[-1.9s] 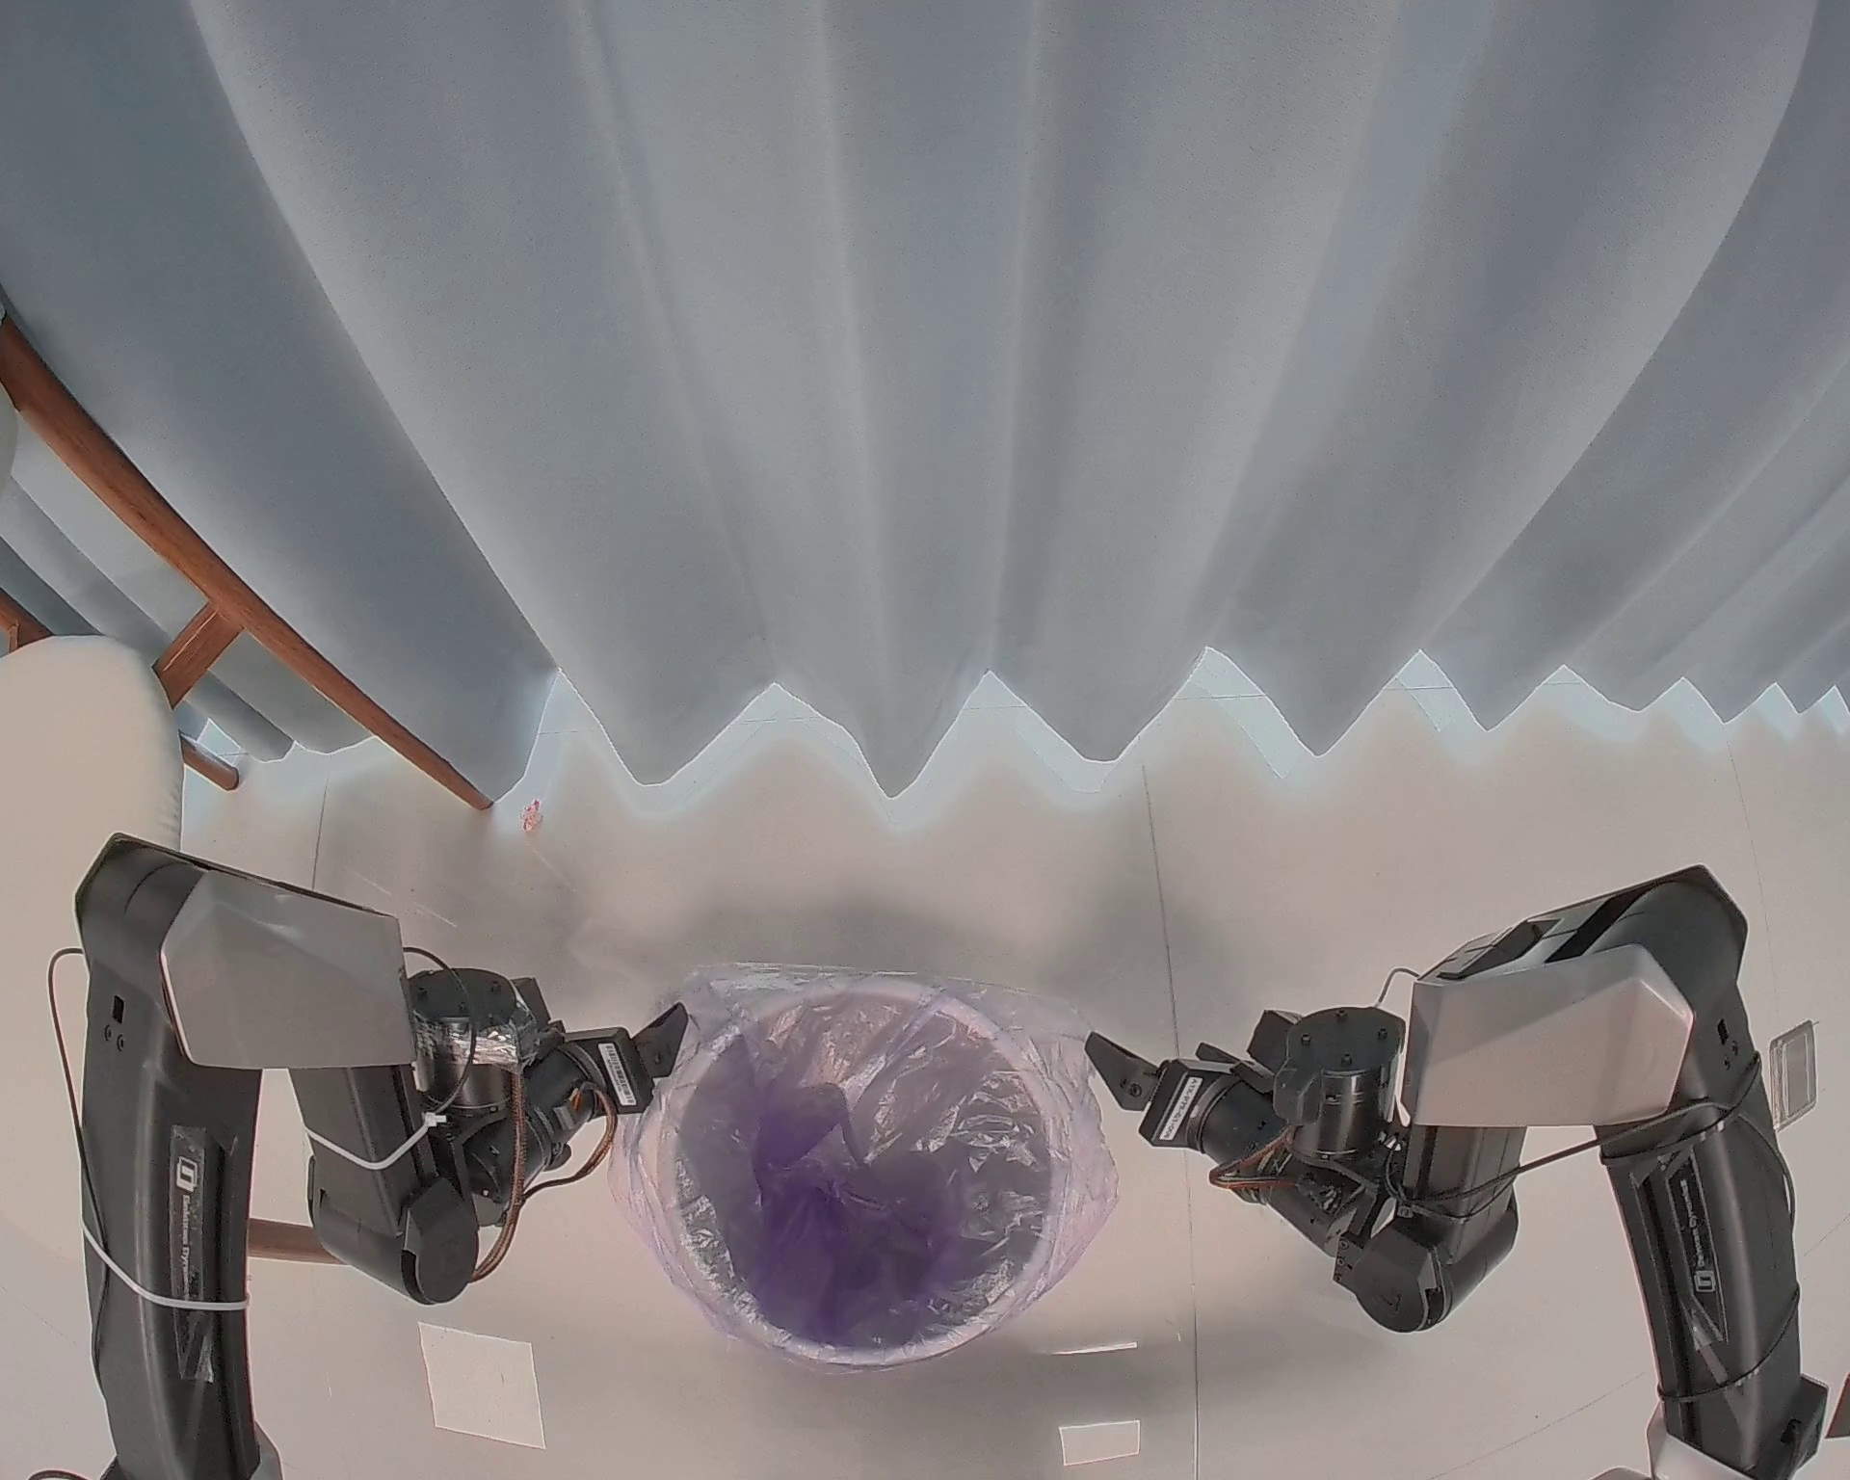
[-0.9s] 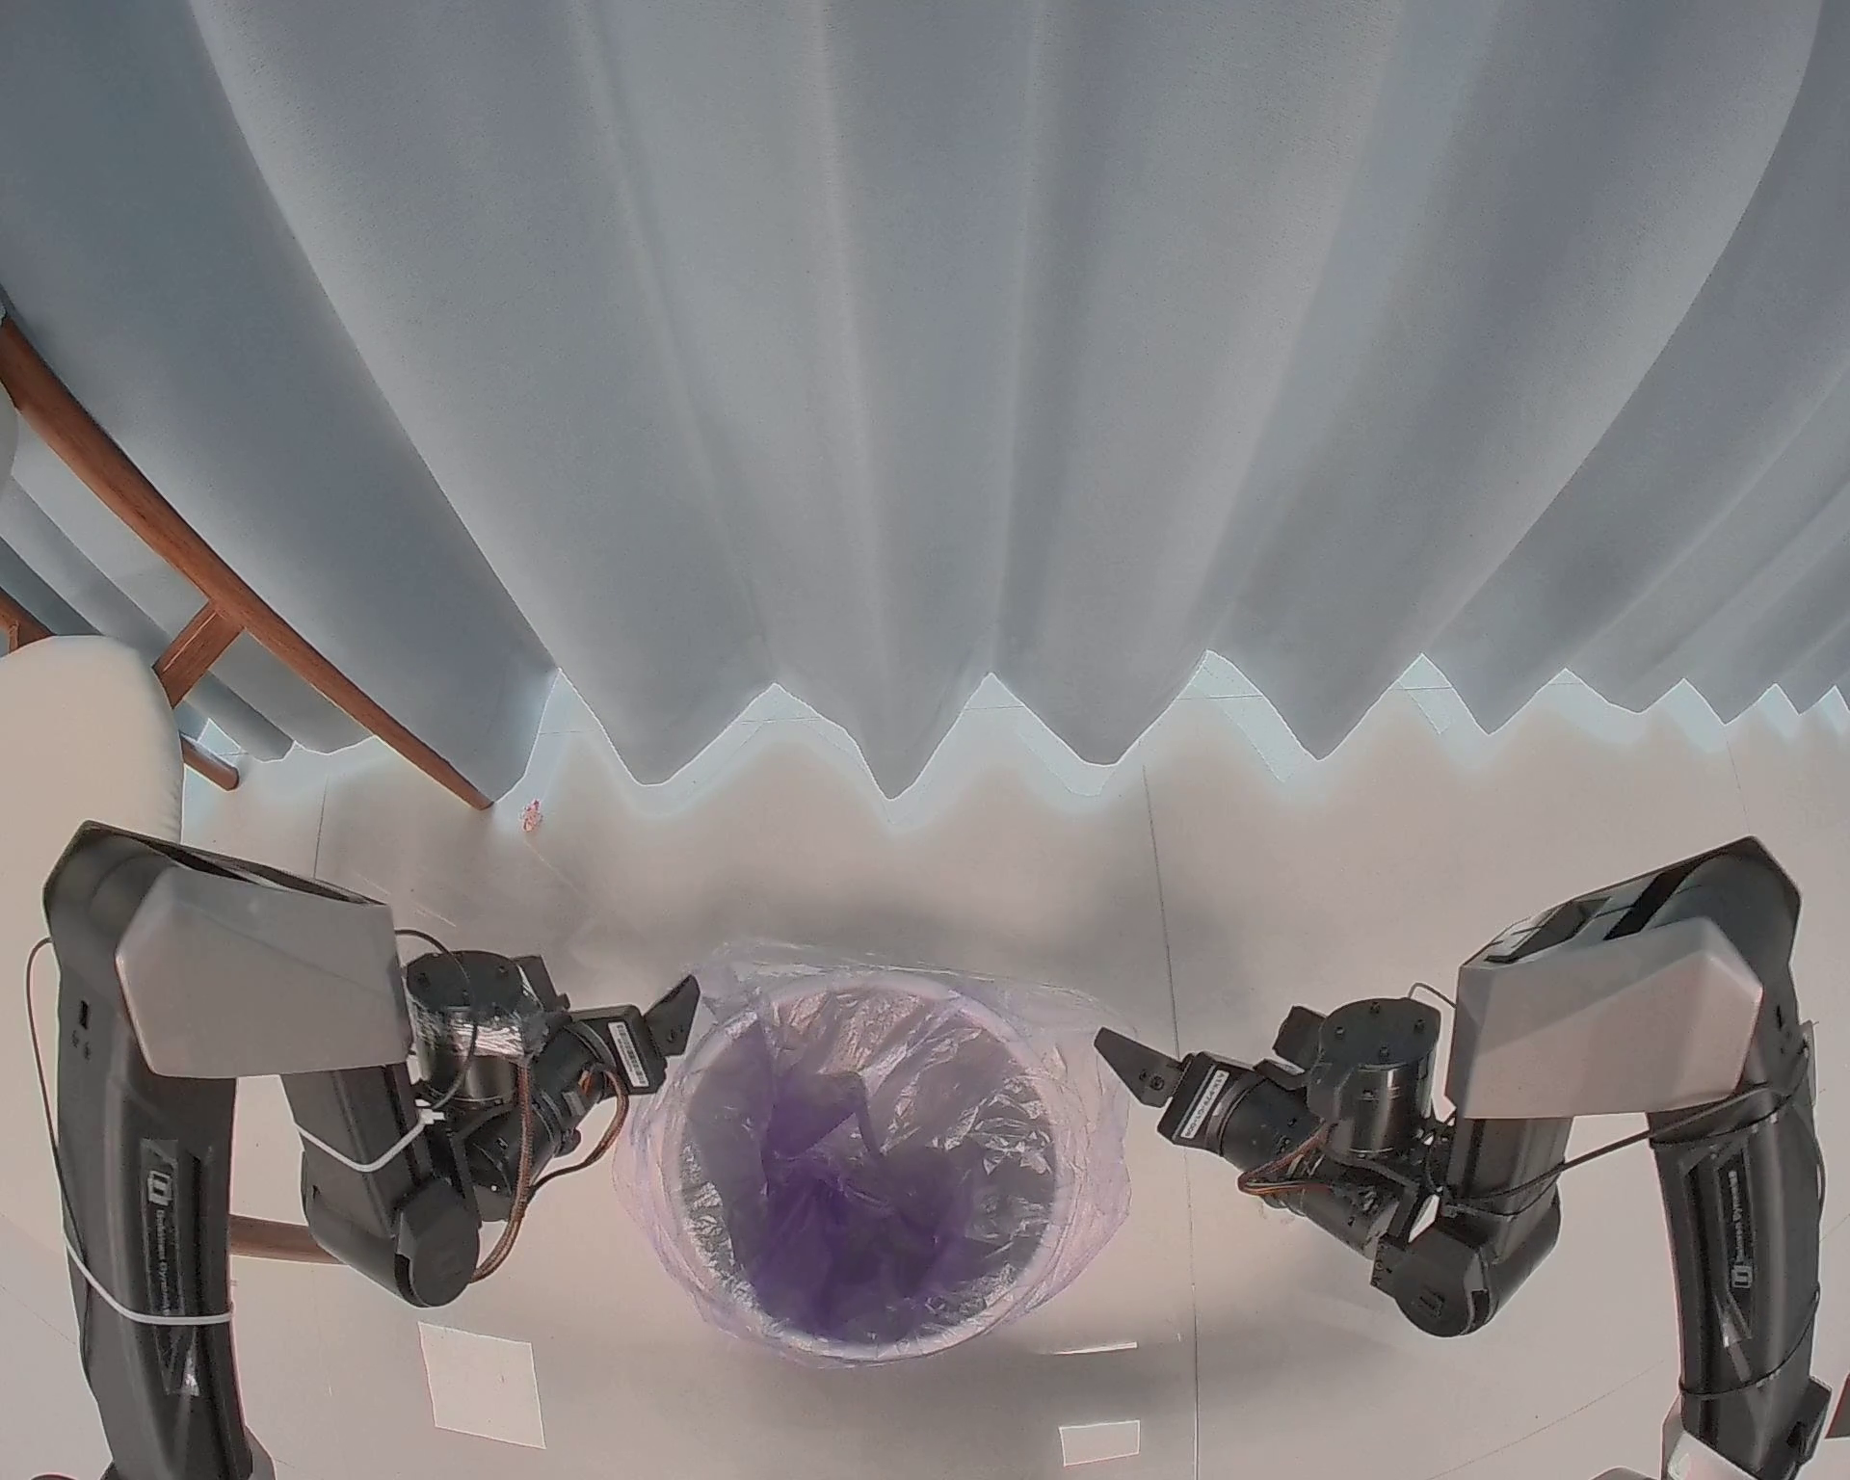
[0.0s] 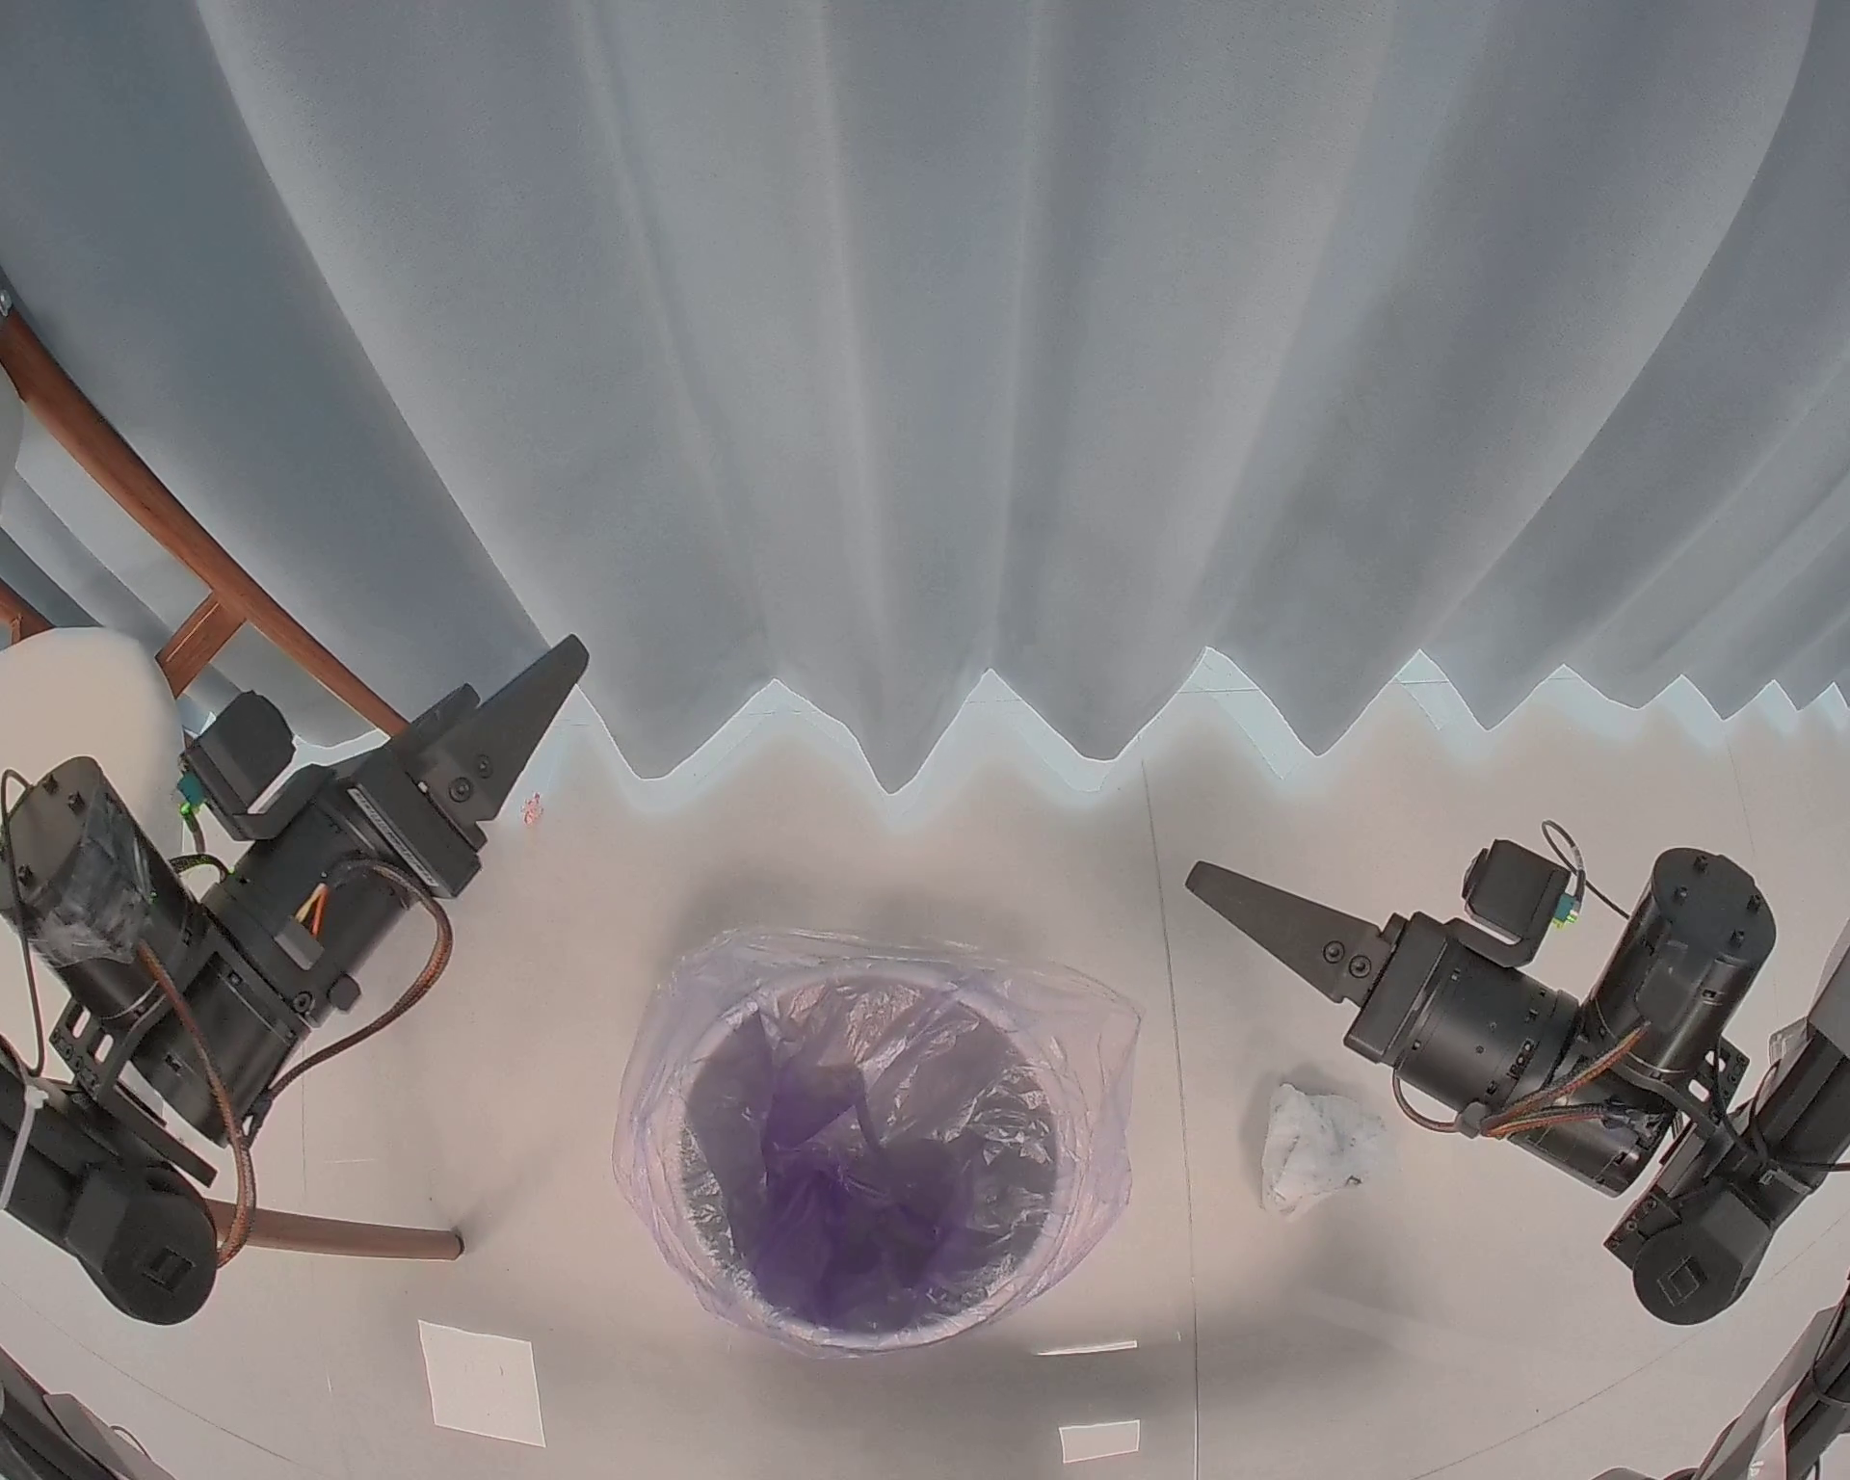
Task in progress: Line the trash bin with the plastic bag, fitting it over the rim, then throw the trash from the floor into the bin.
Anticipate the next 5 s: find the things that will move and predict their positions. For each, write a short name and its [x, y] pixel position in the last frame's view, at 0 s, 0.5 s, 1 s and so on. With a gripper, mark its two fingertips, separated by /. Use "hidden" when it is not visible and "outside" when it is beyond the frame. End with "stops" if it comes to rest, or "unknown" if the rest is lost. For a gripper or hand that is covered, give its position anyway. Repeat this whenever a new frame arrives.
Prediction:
purple plastic bag: [876, 1142] [870, 1017] [870, 971] [870, 925] [870, 887] stops
crumpled white tissue: [1321, 1145] [1315, 1052] [1313, 1014] [1311, 976] [1309, 945] stops
robot's left gripper: [464, 691]/[564, 650] [440, 682]/[536, 640] [466, 680]/[548, 612] [539, 868]/[609, 805] [566, 987]/[641, 934] [583, 1002]/[657, 951] [596, 998]/[669, 947] [598, 1023]/[669, 973] [593, 1052]/[667, 1001] [595, 1037]/[664, 981] [597, 1034]/[666, 979]
robot's right gripper: [1202, 889]/[1256, 918] [1165, 946]/[1236, 947] [1162, 953]/[1235, 954] [1164, 954]/[1242, 949] [1164, 956]/[1243, 953] [1160, 963]/[1241, 957] [1157, 966]/[1238, 959] [1148, 981]/[1231, 973] [1107, 1013]/[1204, 1024] [1128, 929]/[1214, 963] [1093, 925]/[1182, 953]

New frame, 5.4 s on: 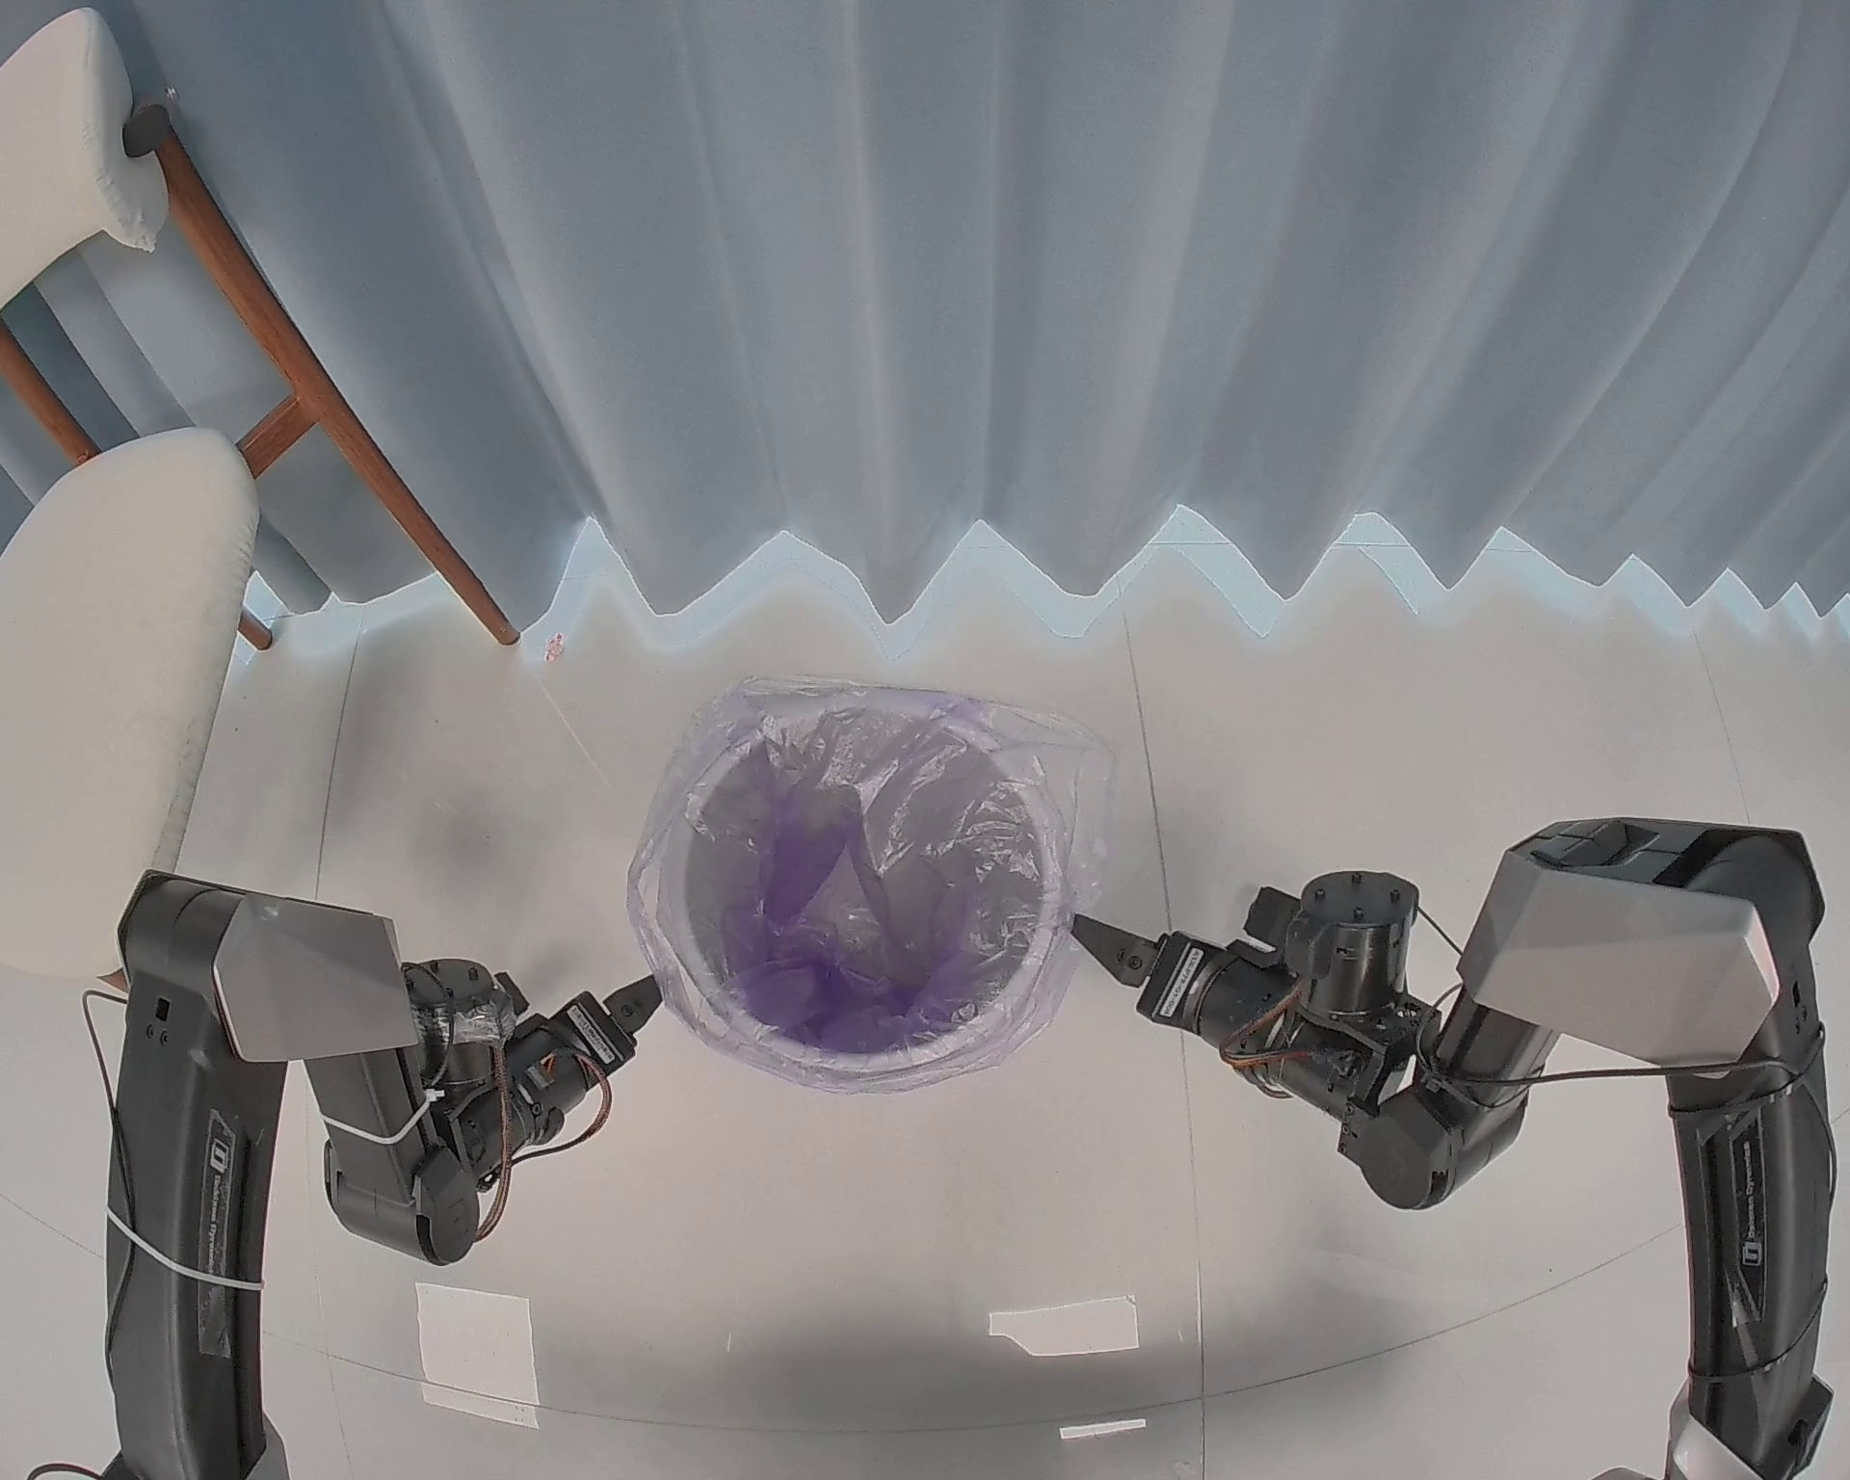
robot's left gripper: [598, 1034]/[667, 979] [598, 1035]/[669, 980] [599, 1035]/[670, 982] [600, 1036]/[671, 983] [600, 1037]/[671, 984] [601, 1037]/[672, 984] [603, 1040]/[675, 987] [604, 1039]/[676, 987] [600, 1053]/[675, 1003] [630, 1112]/[727, 1082] [582, 1032]/[680, 997]
robot's right gripper: [1083, 930]/[1175, 960] [1123, 943]/[1220, 967] [1101, 1044]/[1197, 1050] [1049, 995]/[1147, 1000] [1064, 955]/[1162, 966] [1056, 960]/[1153, 972] [1030, 993]/[1131, 1005] [1061, 931]/[1162, 950] [1093, 956]/[1193, 979] [1181, 978]/[1269, 1004] [1230, 903]/[1309, 931]

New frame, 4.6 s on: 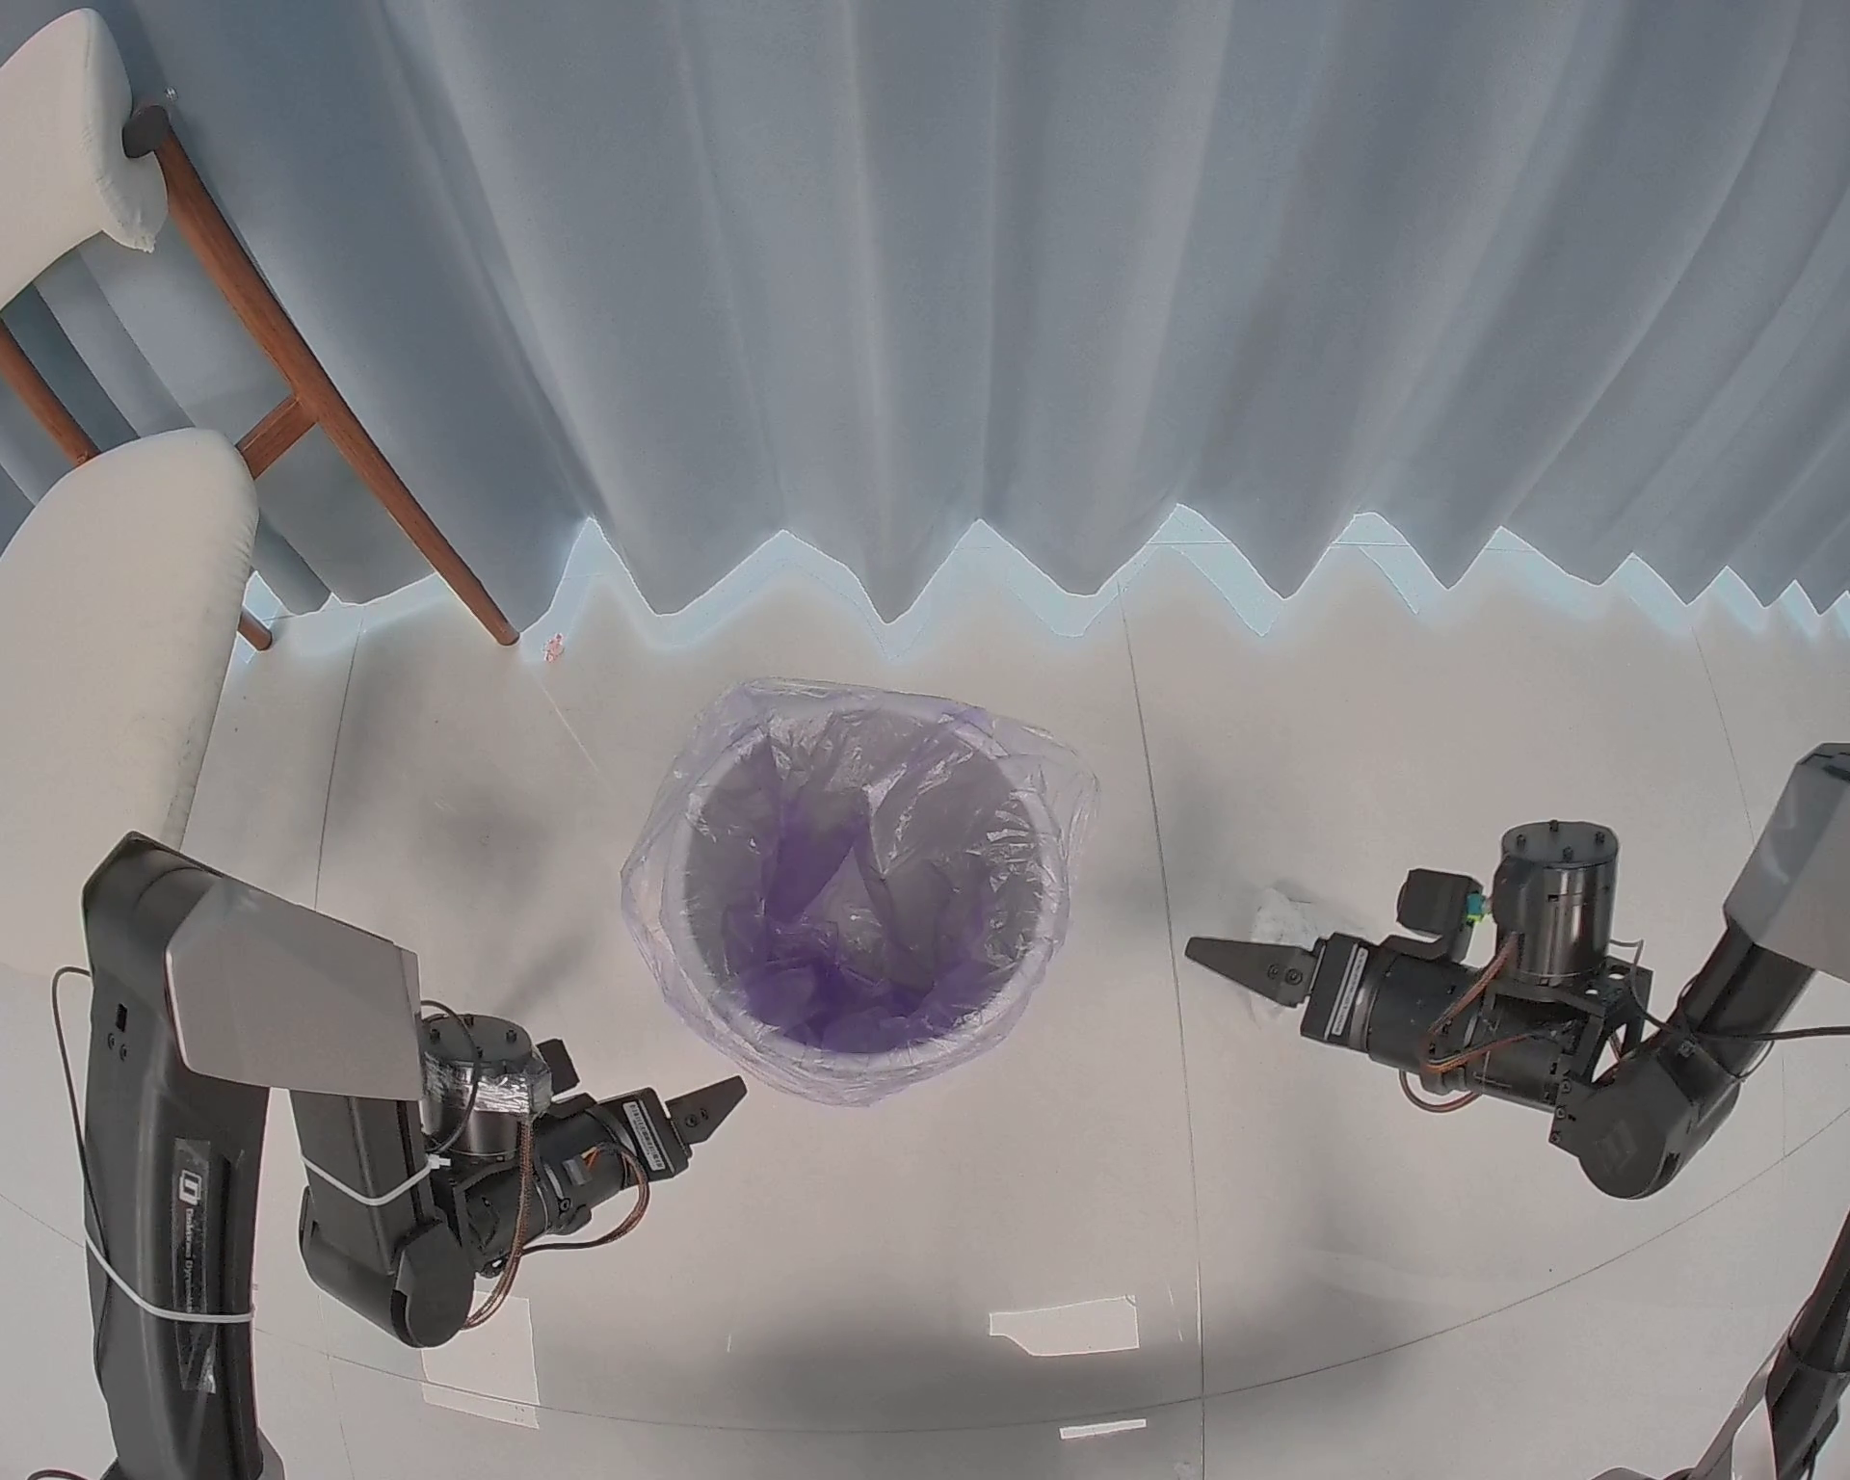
purple plastic bag: [859, 890] [859, 890] [859, 890] [862, 889] [870, 889] [874, 891] [876, 892] [876, 890] [876, 890] [825, 890] [713, 893]
crumpled white tissue: [1309, 945] [1309, 945] [1309, 945] [1309, 945] [1309, 945] [1309, 945] [1309, 945] [1309, 945] [1309, 945] [1270, 952] [1179, 961]
robot's left gripper: [634, 1111]/[735, 1084] [580, 1028]/[678, 993] [584, 1021]/[672, 974] [614, 1023]/[701, 977] [602, 1019]/[691, 978] [579, 1022]/[673, 986] [572, 1006]/[668, 969] [512, 854]/[610, 795] [364, 532]/[444, 450] [223, 412]/[286, 331] [161, 367]/[216, 287]
robot's right gripper: [1199, 951]/[1283, 977] [1232, 900]/[1310, 929] [1231, 892]/[1308, 921] [1211, 917]/[1291, 942] [1196, 938]/[1276, 961] [1190, 948]/[1273, 970] [1186, 961]/[1275, 987] [1186, 973]/[1276, 997] [1205, 955]/[1293, 985] [1187, 857]/[1282, 902] [1152, 857]/[1261, 868]

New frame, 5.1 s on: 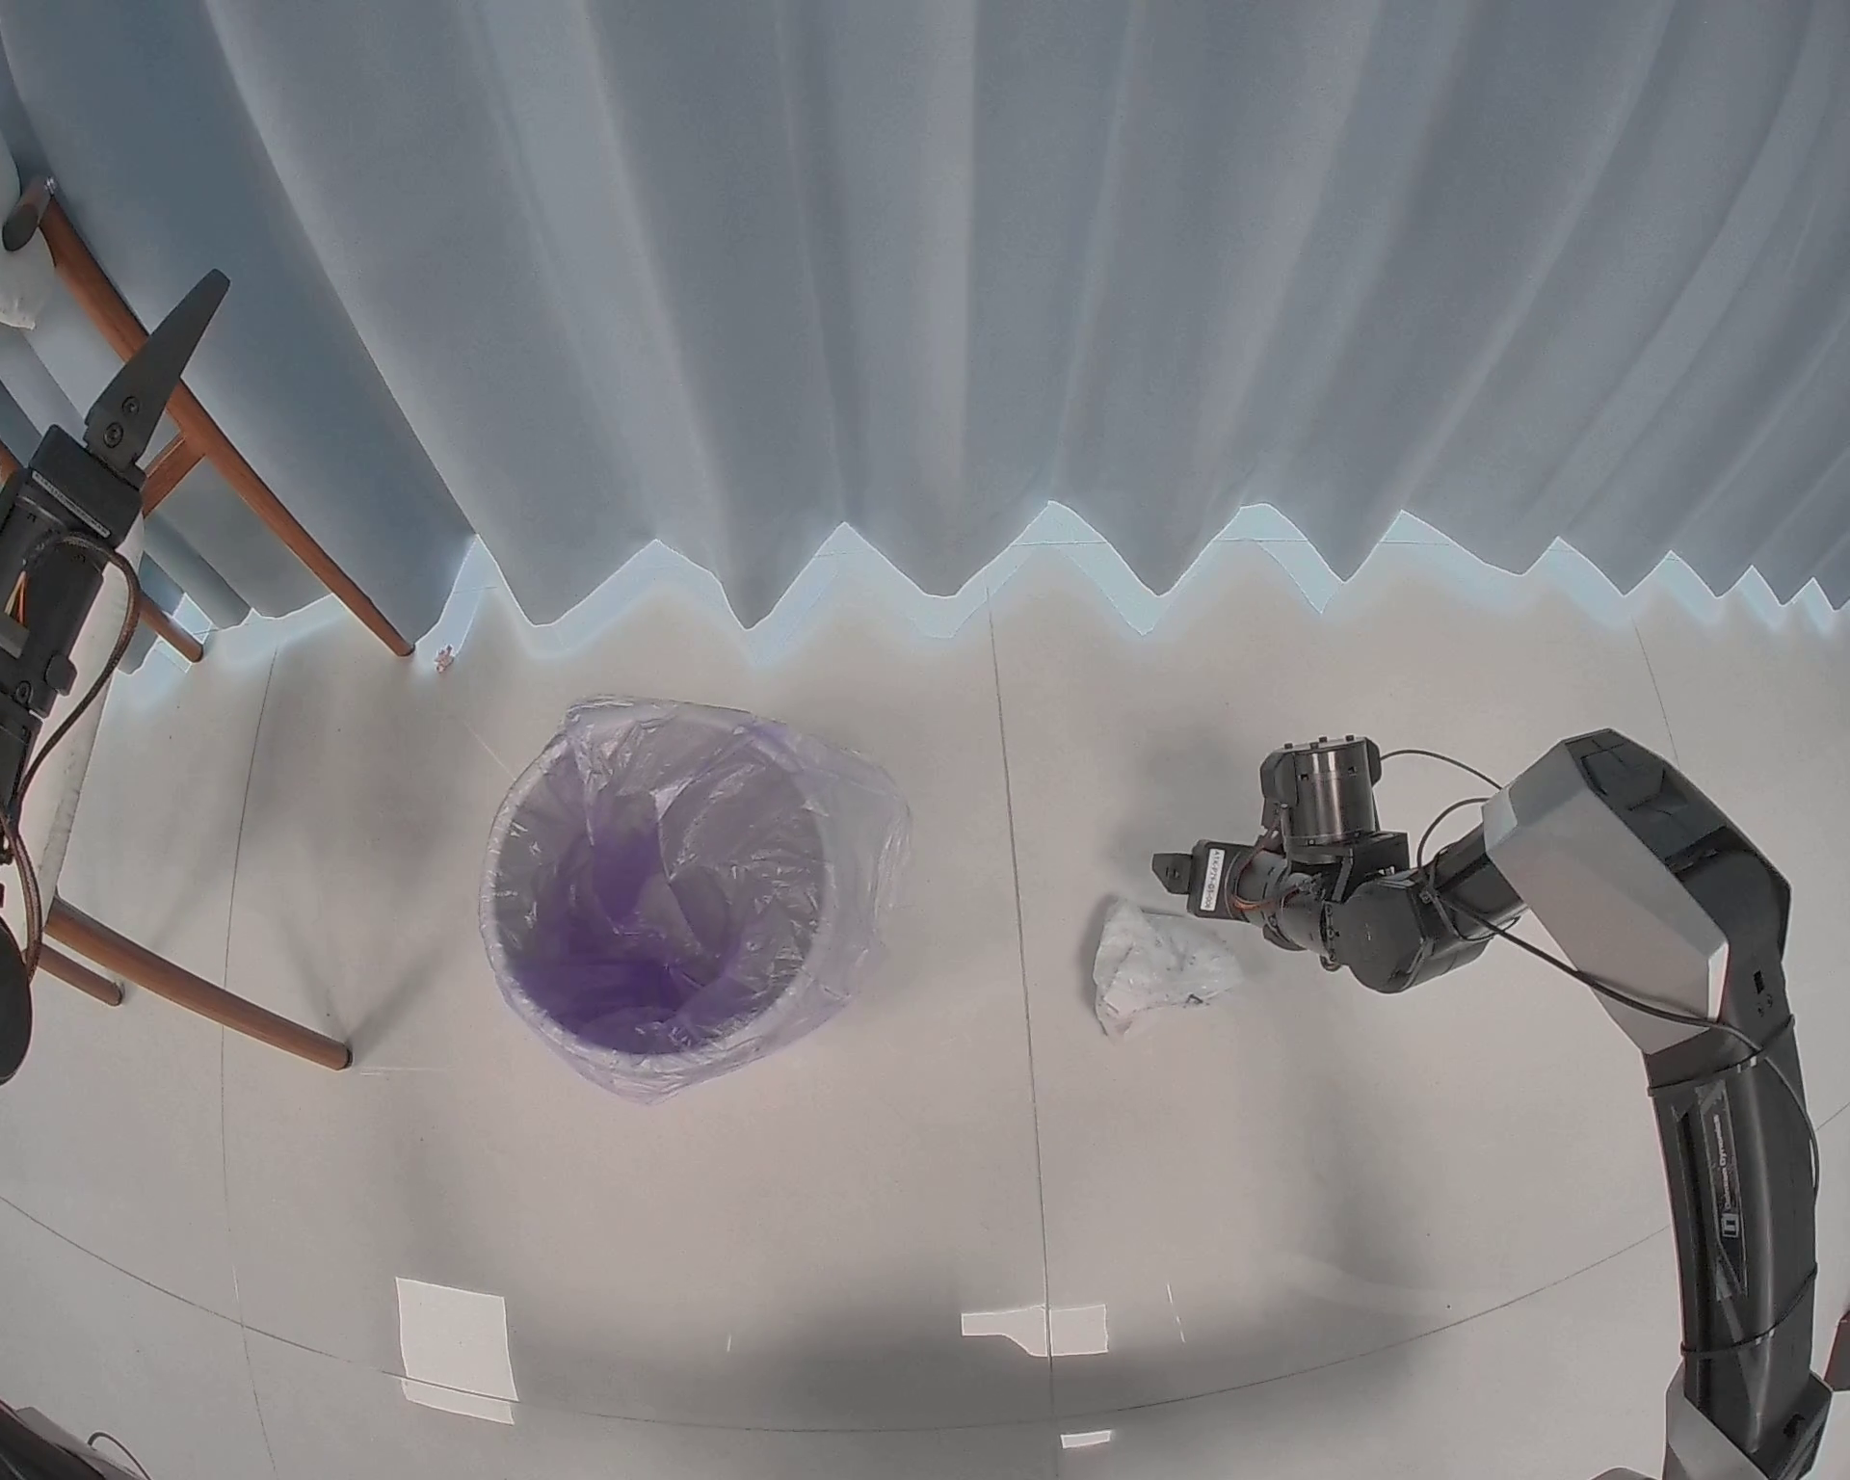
purple plastic bag: [688, 893] [685, 898] [681, 902] [679, 905] [679, 905] [679, 905] [676, 899] [765, 904] [890, 907] [990, 922] [1011, 927]
crumpled white tissue: [1159, 963] [1151, 985] [1144, 1007] [1143, 1055] [1142, 1059] [1137, 979] [1116, 844] [1029, 762] [970, 806] [974, 860] [989, 882]
robot's left gripper: [154, 364]/[207, 285] [158, 381]/[207, 308] [157, 386]/[206, 316] [151, 385]/[201, 314] [150, 384]/[200, 313] [147, 381]/[196, 312] [149, 418]/[193, 352] [143, 491]/[144, 414] [116, 488]/[106, 414] stops
robot's right gripper: [1162, 869]/[1269, 879] [1119, 953]/[1222, 956] [1095, 959]/[1196, 963] [1091, 1052]/[1189, 1055] [1136, 1063]/[1151, 1064] [1139, 965]/[1153, 967] [1120, 832]/[1135, 832] [1050, 723]/[1068, 717] [968, 800]/[988, 792] [975, 866]/[994, 858] [996, 886]/[1014, 879]

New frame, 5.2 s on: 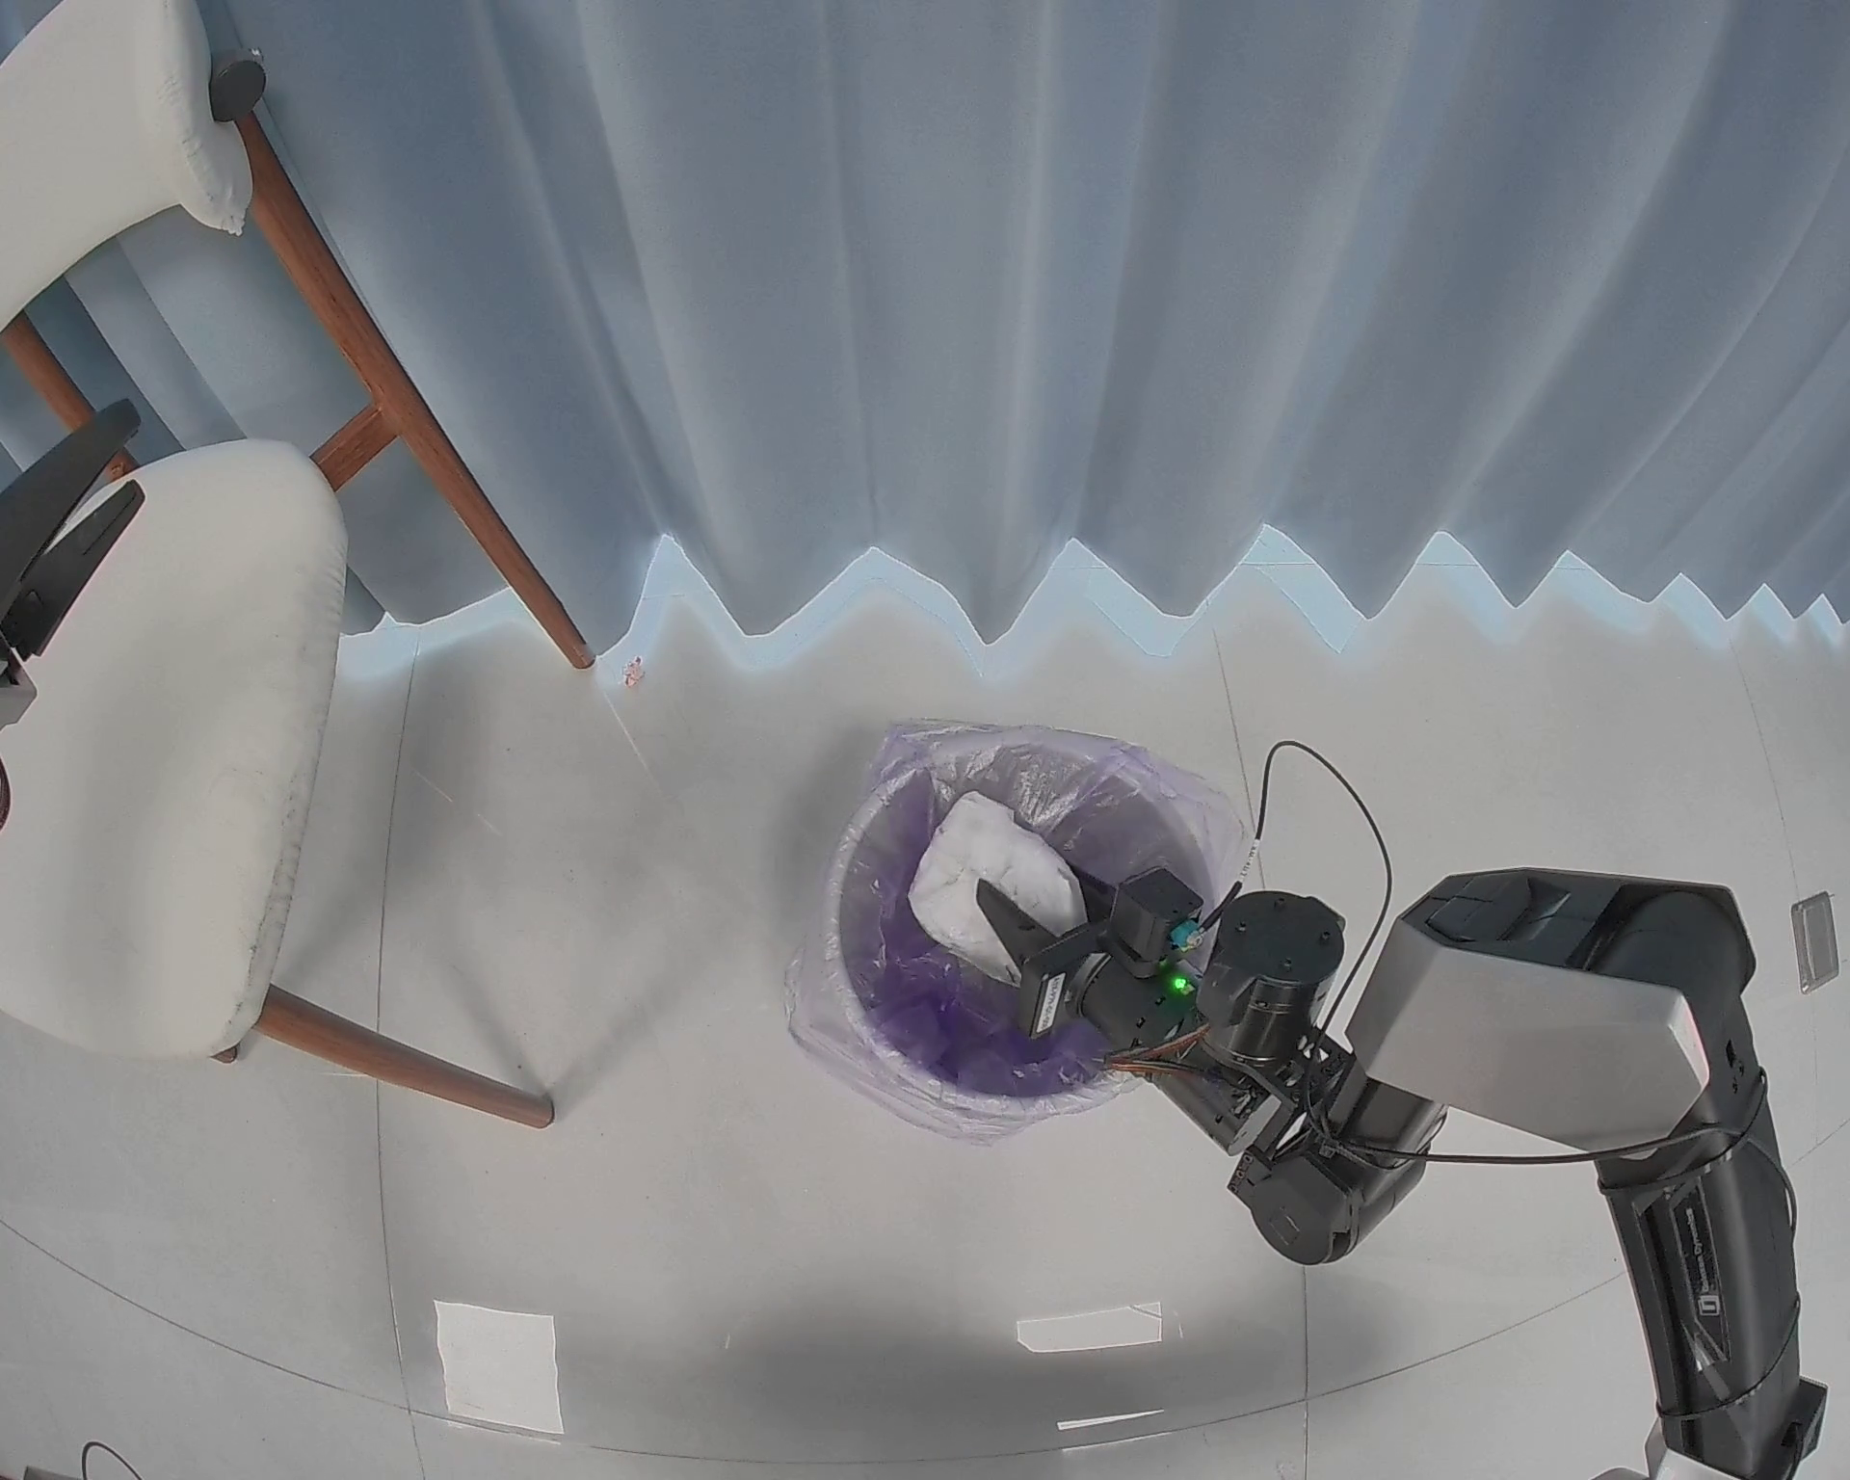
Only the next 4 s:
crumpled white tissue: [994, 887] [1000, 922] stops
robot's left gripper: [125, 485]/[116, 415] [144, 475]/[127, 405] [242, 615]/[91, 674] [43, 1073]/outside [101, 1144]/[197, 1321] [53, 1222]/[182, 1262] [43, 1249]/[174, 1274] [125, 1243]/[266, 1333] [64, 1229]/[190, 1280]
robot's right gripper: [986, 894]/[1045, 869] [992, 822]/[1131, 774] [1414, 784]/[1541, 759] [1714, 918]/[1811, 890] [1768, 1151]/outside [1786, 1186]/outside [1754, 1226]/outside stops

